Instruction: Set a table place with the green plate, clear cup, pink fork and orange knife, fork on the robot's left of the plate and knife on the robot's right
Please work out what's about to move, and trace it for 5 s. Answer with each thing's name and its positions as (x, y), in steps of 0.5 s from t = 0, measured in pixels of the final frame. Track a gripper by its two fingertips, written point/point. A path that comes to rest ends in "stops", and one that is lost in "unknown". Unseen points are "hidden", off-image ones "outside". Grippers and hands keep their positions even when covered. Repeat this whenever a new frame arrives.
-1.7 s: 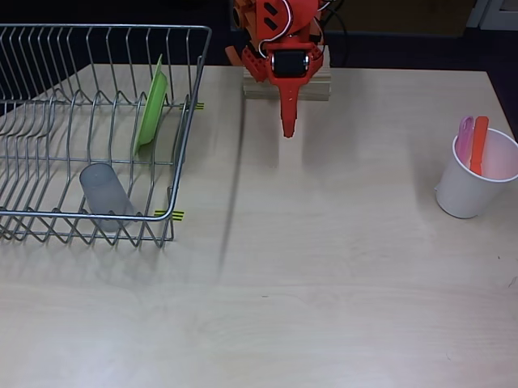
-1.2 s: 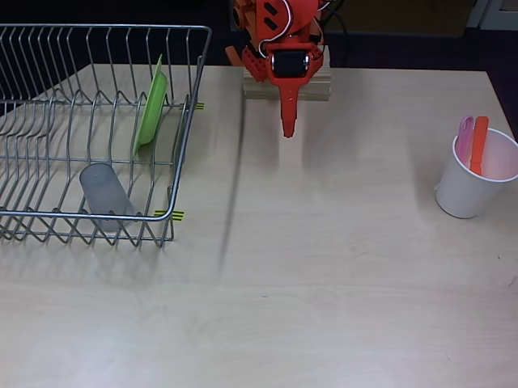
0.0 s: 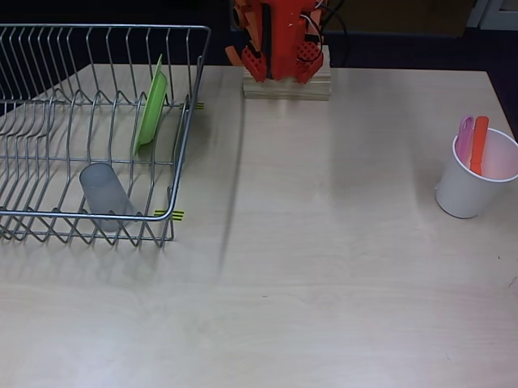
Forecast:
green plate: (151, 108) (151, 108) (151, 108) (150, 108) (150, 107) (150, 106) (173, 80) (197, 53) (254, 125) (290, 177) (294, 194)
gripper: (270, 81)/(270, 81) (241, 76)/(241, 76) (198, 61)/(157, 48) (181, 88)/(139, 75) (174, 90)/(141, 80) (165, 91)/(165, 91) (147, 58)/(146, 58) (231, 24)/(231, 24) (329, 120)/(329, 120) (330, 171)/(329, 171) (360, 188)/(321, 195)

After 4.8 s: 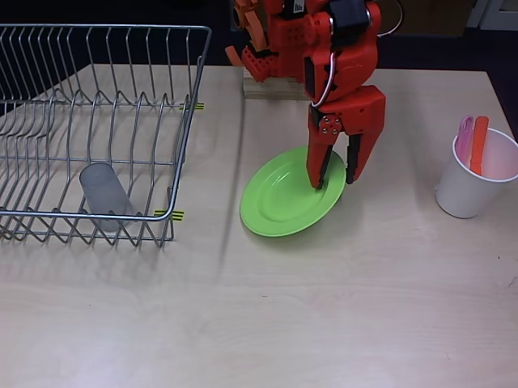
clear cup: (108, 196) (108, 196) (108, 196) (108, 196) (108, 196) (108, 196) (108, 196) (108, 197) (108, 198) (96, 183) (159, 188)
gripper: (350, 185)/(331, 188) (364, 192)/(323, 199) (370, 175)/(331, 183) (272, 120)/(227, 119) (130, 131)/(75, 122) (125, 162)/(59, 158) (138, 185)/(74, 185) (133, 190)/(75, 192) (126, 193)/(87, 195) (115, 180)/(79, 182) (130, 114)/(84, 110)

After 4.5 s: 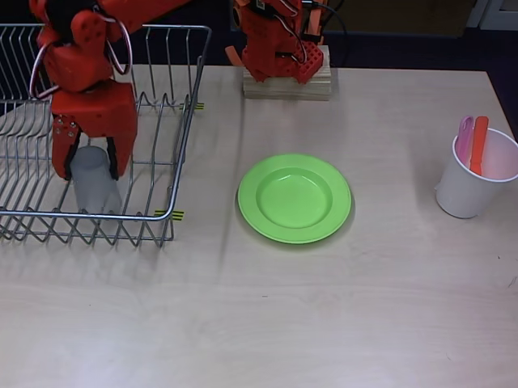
clear cup: (96, 183) (159, 188) (215, 198) (242, 228) (269, 258) (286, 276) stops
gripper: (115, 180)/(79, 182) (130, 114)/(84, 110) (257, 202)/(218, 211) (323, 255)/(288, 266) (321, 270)/(286, 280) (328, 265)/(273, 282) (362, 248)/(309, 271) (439, 160)/(385, 169) (447, 94)/(426, 119) (471, 94)/(493, 112) (463, 90)/(485, 97)

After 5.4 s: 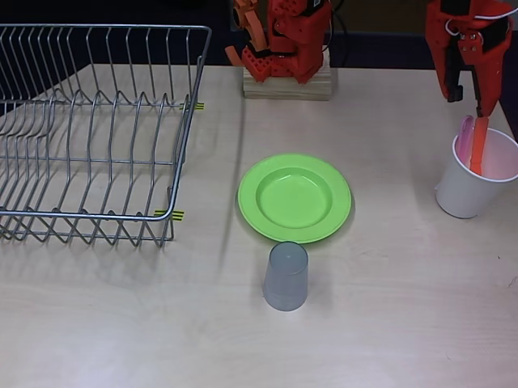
pink fork: (461, 157) (461, 157) (463, 158) (463, 158) (467, 153) (472, 147) (458, 154) (439, 164) (418, 177) (395, 191) (372, 206)
gripper: (451, 105)/(472, 115) (455, 126)/(469, 134) (455, 128)/(463, 133) (455, 126)/(465, 132) (457, 124)/(461, 126) (464, 116)/(464, 116) (489, 82)/(489, 82) (468, 85)/(468, 85) (404, 171)/(404, 171) (381, 180)/(382, 180) (373, 173)/(374, 174)

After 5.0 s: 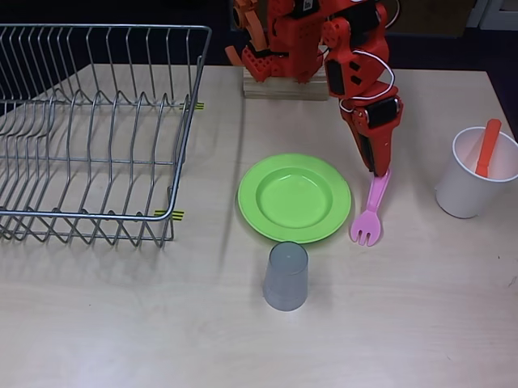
orange knife: (482, 164) (482, 164) (482, 164) (482, 164) (482, 164) (482, 164) (482, 164) (482, 164) (480, 163) (482, 162) (490, 154)
gripper: (373, 173)/(374, 174) (368, 174)/(368, 174) (366, 172)/(390, 186) (406, 112)/(406, 112) (483, 113)/(482, 117) (511, 110)/(509, 125) (507, 114)/(506, 123) (503, 121)/(503, 128) (496, 126)/(496, 127) (501, 124)/(501, 124) (513, 118)/(513, 118)

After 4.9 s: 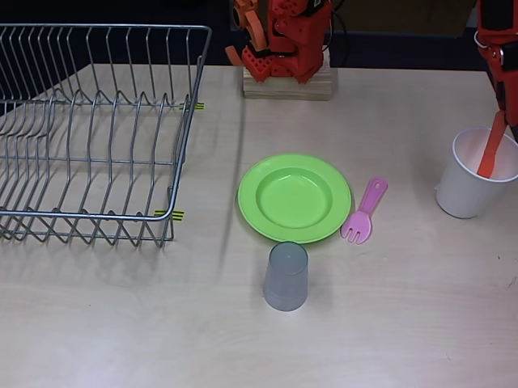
orange knife: (489, 156) (496, 144) (414, 149) (332, 154) (265, 171) (232, 182) (219, 188) (212, 194) (205, 201) stops
gripper: (511, 118)/(511, 118) (516, 106)/(516, 106) (494, 40)/(494, 40) (358, 66)/(358, 66) (282, 133)/(282, 133) (244, 147)/(244, 147) (238, 156)/(238, 156) (237, 152)/(237, 157) (253, 150)/(253, 155) (288, 135)/(288, 135) (298, 139)/(298, 139)

